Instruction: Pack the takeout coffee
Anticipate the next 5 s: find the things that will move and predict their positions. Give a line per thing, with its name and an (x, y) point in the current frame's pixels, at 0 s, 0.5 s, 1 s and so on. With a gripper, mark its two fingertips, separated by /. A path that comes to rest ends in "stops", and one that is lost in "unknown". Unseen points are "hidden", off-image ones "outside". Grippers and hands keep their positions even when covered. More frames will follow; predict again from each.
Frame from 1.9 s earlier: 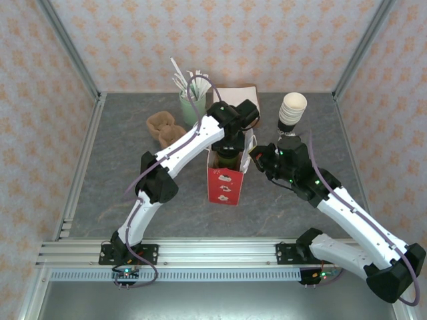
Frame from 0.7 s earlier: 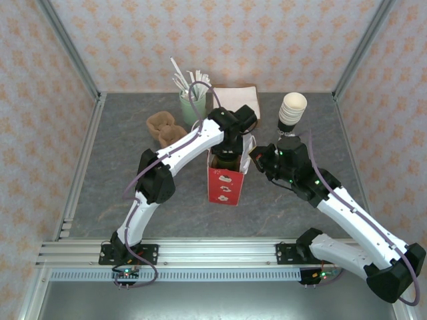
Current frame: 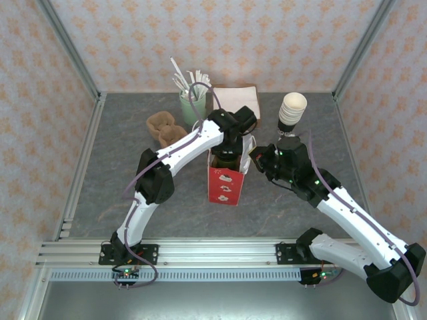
robot's left gripper: (220, 152)/(235, 152) (218, 150)/(237, 151) (214, 147)/(236, 148) (209, 145)/(232, 146) (210, 149)/(233, 151) (214, 143)/(238, 143) (202, 122)/(228, 120) (158, 99)/(185, 95) (145, 85)/(171, 80) (145, 62)/(170, 56) (154, 72)/(175, 64)
robot's right gripper: (250, 153)/(250, 153) (250, 153)/(250, 153) (249, 153)/(250, 153) (252, 155)/(252, 155) (258, 157)/(258, 157) (256, 158)/(256, 158) (255, 152)/(258, 155) (261, 136)/(270, 142) (265, 131)/(274, 135) (257, 113)/(267, 116) (243, 106)/(252, 108)

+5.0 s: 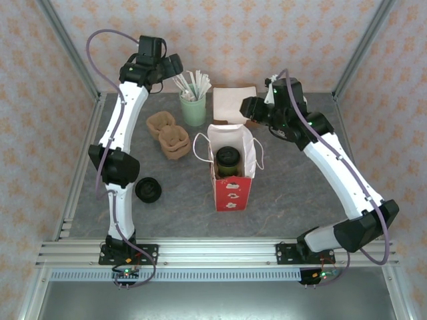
white wrapped straw: (185, 84) (185, 84) (185, 84) (185, 84) (185, 68) (185, 52) (188, 53) (198, 85) (217, 135) (226, 165) (234, 169)
robot's left gripper: (154, 72)/(174, 64) (160, 70)/(176, 63) (167, 65)/(176, 60) (171, 66)/(176, 64) (176, 63)/(176, 62) (178, 35)/(179, 35) (172, 25)/(172, 25) (185, 61)/(185, 61) (219, 113)/(219, 114) (216, 135)/(223, 139) (200, 136)/(215, 140)
robot's right gripper: (243, 106)/(252, 109) (235, 113)/(242, 115) (237, 112)/(244, 114) (238, 113)/(244, 115) (241, 114)/(247, 116) (244, 114)/(251, 116) (251, 116)/(257, 118) (258, 113)/(265, 117) (256, 102)/(263, 106) (246, 95)/(253, 98) (243, 93)/(250, 96)

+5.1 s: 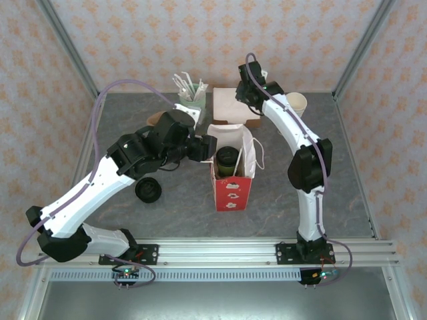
red paper bag: (231, 167) (231, 167) (231, 167) (228, 168) (221, 168) (215, 169) (209, 169) stops
green coffee cup with black lid: (228, 163) (228, 163) (228, 163) (225, 164) (221, 164) (217, 164) (214, 165) stops
white wrapped straw: (236, 169) (236, 169) (236, 169) (234, 169) (228, 171) (222, 173) (218, 175) stops
robot's left gripper: (194, 137)/(213, 141) (194, 145)/(217, 148) (201, 148)/(212, 149) (201, 146)/(205, 146) (192, 140)/(195, 140) (188, 139)/(192, 139) stops
robot's right gripper: (243, 93)/(249, 96) (241, 93)/(247, 95) (241, 96)/(248, 98) (238, 99)/(245, 102) (235, 100)/(243, 103) (232, 102)/(244, 105) (231, 106)/(243, 108) (235, 105)/(240, 106) (231, 105)/(243, 106) (234, 106)/(242, 107) (236, 106)/(239, 107)

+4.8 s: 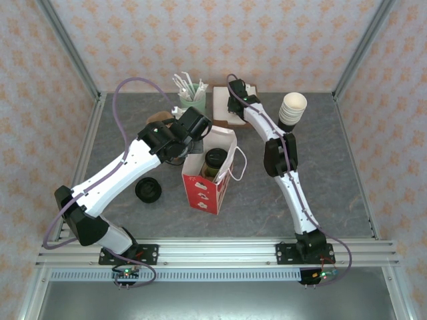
white paper napkin: (236, 104) (234, 103) (232, 79) (234, 55) (216, 88) (204, 113) (205, 128) (208, 136) (209, 142) (209, 149) (211, 153)
robot's right gripper: (236, 106)/(240, 107) (236, 106)/(238, 106) (237, 82)/(238, 82) (247, 53)/(247, 53) (228, 100)/(228, 100) (210, 123)/(210, 123) (211, 138)/(211, 138) (214, 148)/(214, 148) (214, 151)/(214, 151) (217, 155)/(217, 155) (216, 144)/(222, 146)

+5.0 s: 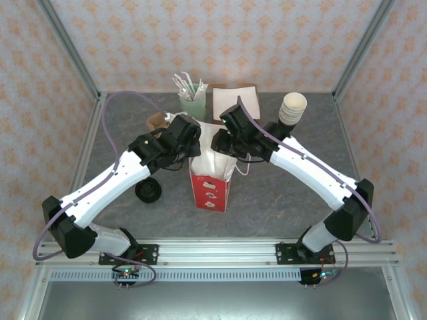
red paper bag: (213, 167) (213, 167) (213, 167) (175, 173) (176, 171) (177, 170) (188, 165) (206, 161) (217, 160) stops
white paper napkin: (211, 153) (213, 159) (213, 159) (172, 157) (174, 156) (175, 156) (187, 152) (207, 147) (220, 147) stops
robot's left gripper: (191, 143)/(192, 143) (192, 142)/(192, 142) (188, 137)/(200, 135) (175, 112)/(193, 109) (160, 110)/(182, 108) (124, 152)/(155, 149) (161, 168)/(183, 163) (189, 164)/(209, 158) (186, 148)/(211, 145) (136, 119)/(166, 115) (103, 154)/(127, 144)
robot's right gripper: (215, 145)/(222, 147) (211, 139)/(216, 140) (215, 127)/(221, 129) (257, 107)/(264, 109) (258, 116)/(266, 118) (263, 118)/(271, 121) (267, 121)/(275, 123) (269, 121)/(277, 123) (273, 122)/(281, 124) (290, 131)/(302, 137) (301, 152)/(324, 163)

